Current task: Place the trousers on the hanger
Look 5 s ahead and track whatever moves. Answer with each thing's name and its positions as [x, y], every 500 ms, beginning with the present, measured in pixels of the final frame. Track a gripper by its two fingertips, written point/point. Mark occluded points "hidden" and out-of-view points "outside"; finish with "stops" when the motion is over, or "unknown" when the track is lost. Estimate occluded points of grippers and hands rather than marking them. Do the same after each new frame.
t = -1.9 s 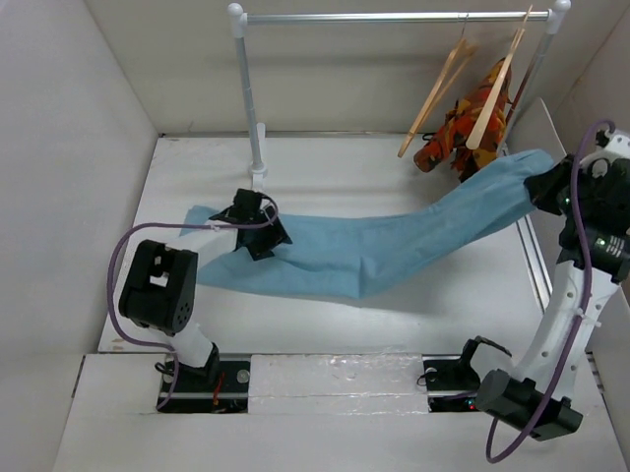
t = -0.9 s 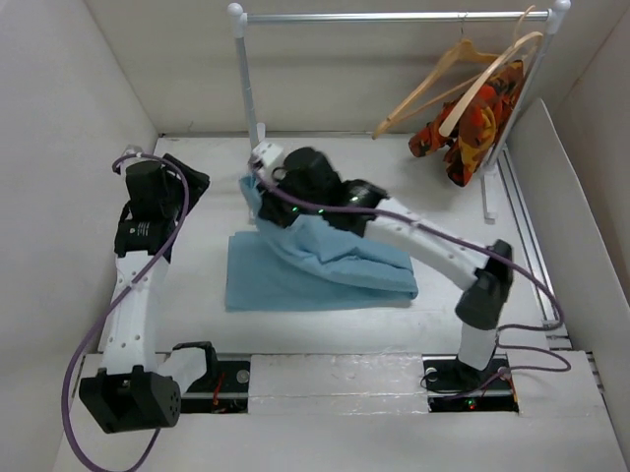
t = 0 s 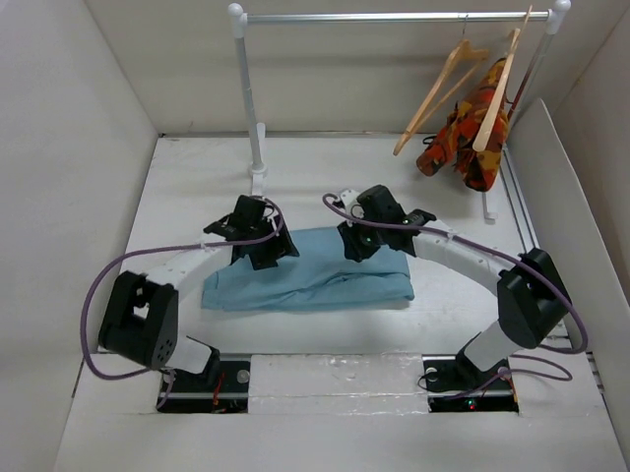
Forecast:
light blue trousers: [309, 271] [309, 271] [309, 269] [306, 270] [307, 271] [308, 272] [310, 272] [311, 272] [310, 264] [309, 251] [310, 250]
wooden hanger with metal hook: [443, 87] [436, 86] [438, 86] [440, 86] [440, 86] [440, 86] [438, 86] [436, 84] [424, 80] [411, 82] [403, 116]
robot's left gripper: [277, 261]/[297, 253] [269, 264]/[288, 255] [264, 262]/[282, 252] [255, 241]/[276, 232] [273, 278]/[292, 270] [252, 247]/[270, 239] [310, 232]/[312, 231] [310, 264]/[312, 264] [310, 252]/[312, 252] [297, 233]/[306, 231] [318, 143]/[337, 139]
robot's right gripper: [344, 256]/[349, 252] [350, 275]/[350, 274] [353, 292]/[353, 292] [350, 303]/[361, 291] [389, 290]/[389, 290] [380, 237]/[399, 229] [417, 92]/[444, 91] [404, 100]/[426, 106] [405, 102]/[409, 103] [402, 103]/[405, 103] [397, 137]/[400, 137]

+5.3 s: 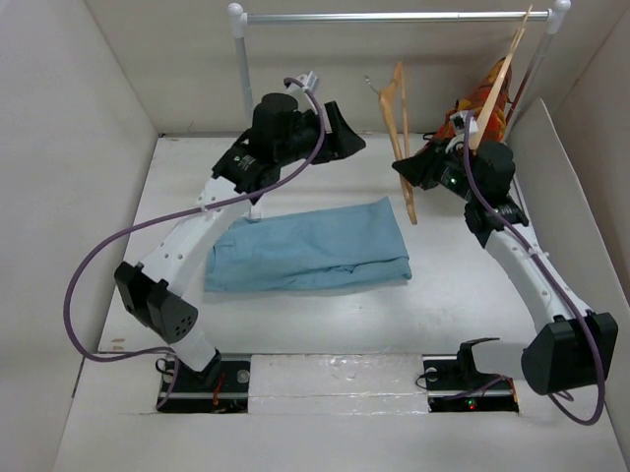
light blue trousers: [311, 250] [311, 250] [311, 250] [311, 250] [311, 250] [311, 250] [312, 250] [315, 250] [315, 250] [317, 250] [328, 247]
wooden hanger with metal hook: [399, 135] [389, 183] [394, 187] [396, 189] [395, 191] [390, 199] [390, 214] [402, 238] [403, 238] [397, 236] [378, 235]
robot's left gripper: [342, 145]/[362, 141] [366, 157]/[384, 153] [365, 163]/[383, 159] [355, 182]/[377, 175] [351, 200]/[371, 190] [354, 194]/[371, 182] [364, 195]/[366, 193] [380, 225]/[383, 223] [381, 228]/[384, 226] [376, 231]/[379, 229] [363, 228]/[366, 226]
robot's right gripper: [394, 162]/[397, 162] [382, 198]/[385, 197] [387, 203]/[392, 202] [389, 204]/[393, 203] [390, 206]/[394, 205] [383, 210]/[388, 209] [375, 230]/[388, 227] [409, 236]/[409, 236] [396, 243]/[404, 241] [393, 242]/[394, 242] [411, 229]/[411, 229]

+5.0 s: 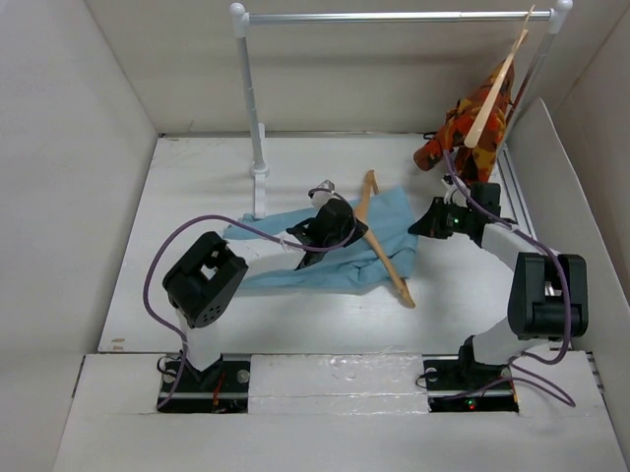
light blue trousers: [329, 247] [348, 242] [358, 242] [355, 245] [350, 247] [347, 241] [353, 217] [352, 209] [363, 183] [404, 149] [418, 143]
wooden hanger with metal hook: [377, 235] [361, 242] [352, 242] [340, 248] [336, 240] [341, 219] [351, 185] [351, 163] [374, 126] [430, 80] [449, 73]
robot's left gripper: [361, 229]/[364, 227] [346, 232]/[350, 231] [331, 231]/[336, 230] [324, 230]/[330, 229] [318, 229]/[322, 228] [329, 203]/[334, 202] [339, 164]/[344, 164] [340, 153]/[355, 152] [305, 95]/[348, 92] [297, 161]/[338, 160] [297, 173]/[338, 172]
robot's right gripper: [411, 228]/[411, 228] [428, 219]/[428, 219] [439, 222]/[439, 222] [438, 228]/[438, 228] [422, 238]/[438, 241] [358, 238]/[375, 223] [324, 219]/[339, 204] [325, 196]/[328, 196] [331, 143]/[334, 144] [391, 88]/[393, 90] [419, 75]/[420, 78]

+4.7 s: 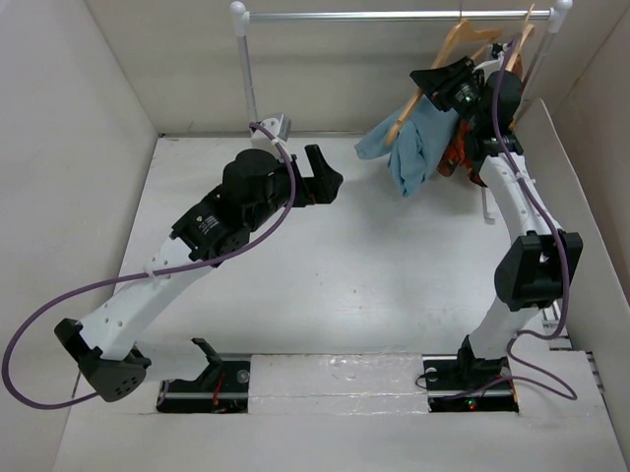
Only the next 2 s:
light blue trousers: [414, 140] [421, 145] [424, 146] [427, 142] [427, 129]
wooden hanger with metal hook: [445, 68] [452, 76] [454, 84] [452, 89] [452, 80]
robot's left gripper: [301, 177]/[341, 176] [294, 173]/[335, 172] [294, 176]/[336, 175] [297, 153]/[341, 153] [270, 166]/[315, 165]
robot's right gripper: [412, 73]/[414, 75] [429, 76]/[431, 80] [430, 76]/[435, 84] [457, 55]/[476, 72] [448, 127]/[478, 132]

